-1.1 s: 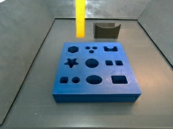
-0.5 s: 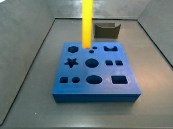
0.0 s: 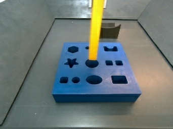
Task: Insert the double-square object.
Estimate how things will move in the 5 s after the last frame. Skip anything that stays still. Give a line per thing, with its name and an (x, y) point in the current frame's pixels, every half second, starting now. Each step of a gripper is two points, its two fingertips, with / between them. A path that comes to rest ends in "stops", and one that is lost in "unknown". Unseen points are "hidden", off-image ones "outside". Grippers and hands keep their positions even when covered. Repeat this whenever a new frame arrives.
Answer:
yellow double-square peg: (96, 28) (105, 25) (112, 22) (117, 18) (121, 19) (123, 22) (121, 25) (119, 28) (125, 31) (126, 37) (123, 40)
gripper: (105, 7)/(88, 6) (116, 1)/(98, 1) outside outside outside (133, 3)/outside (123, 16)/(114, 11) (123, 15)/(119, 10) (130, 18)/(127, 12) (133, 25)/(129, 19) (126, 30)/(123, 23)

